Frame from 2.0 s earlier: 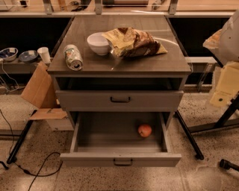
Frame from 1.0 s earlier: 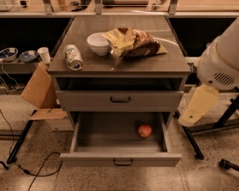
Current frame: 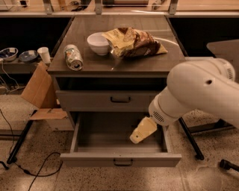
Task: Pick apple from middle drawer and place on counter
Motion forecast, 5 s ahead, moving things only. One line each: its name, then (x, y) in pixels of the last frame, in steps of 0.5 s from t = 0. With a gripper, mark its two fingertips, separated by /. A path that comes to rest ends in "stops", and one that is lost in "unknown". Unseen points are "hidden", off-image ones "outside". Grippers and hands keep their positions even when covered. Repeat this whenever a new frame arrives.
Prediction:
robot gripper with yellow fingers: (133, 141)/(164, 98) (127, 143)/(161, 105) (124, 142)/(161, 106) (121, 137)/(160, 105) (118, 132)/(159, 103) (114, 128)/(155, 103) (111, 126)/(152, 103) (113, 126)/(154, 107) (116, 128)/(156, 111) (117, 130)/(157, 114) (117, 130)/(156, 115)

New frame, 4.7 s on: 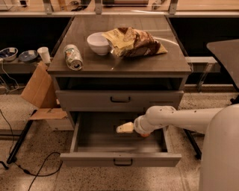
red apple: (145, 131) (145, 131) hidden hidden hidden (141, 129) (140, 129) (138, 129) (137, 129) (136, 128) hidden
robot gripper with yellow fingers: (117, 130)/(157, 114) (117, 130)/(156, 115) (118, 130)/(156, 117) (120, 130)/(157, 118) (120, 130)/(157, 118) (120, 129)/(157, 118) (121, 127)/(156, 118) (120, 126)/(155, 118) (120, 126)/(153, 120) (121, 127)/(150, 122) (125, 127)/(144, 123)

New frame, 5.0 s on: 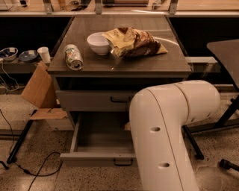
red apple: hidden hidden hidden (144, 128) (147, 124) (151, 118) (157, 109) (165, 99) (171, 89) (174, 80) (170, 70)
robot gripper with yellow fingers: (125, 127)/(144, 123) (127, 127)/(141, 123) (130, 129)/(142, 124) (133, 131)/(146, 124) (138, 128)/(151, 121) (143, 123)/(156, 115) (148, 115)/(162, 106) (156, 106)/(170, 96) (161, 97)/(176, 86) (164, 88)/(179, 77) (160, 79)/(175, 67)

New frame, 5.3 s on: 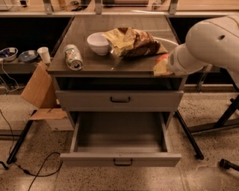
red apple: (165, 64) (159, 57) (156, 54) (157, 53) (160, 53) (166, 56) (173, 61) (171, 58) (164, 56) (161, 56) (159, 54)
robot gripper with yellow fingers: (155, 72)/(171, 61) (148, 64)/(165, 54) (146, 60)/(163, 51) (147, 58)/(165, 50) (151, 57)/(168, 51) (152, 57)/(177, 55) (145, 55)/(193, 61) (150, 57)/(184, 59) (155, 59)/(173, 55) (152, 59)/(170, 54) (151, 58)/(168, 52)

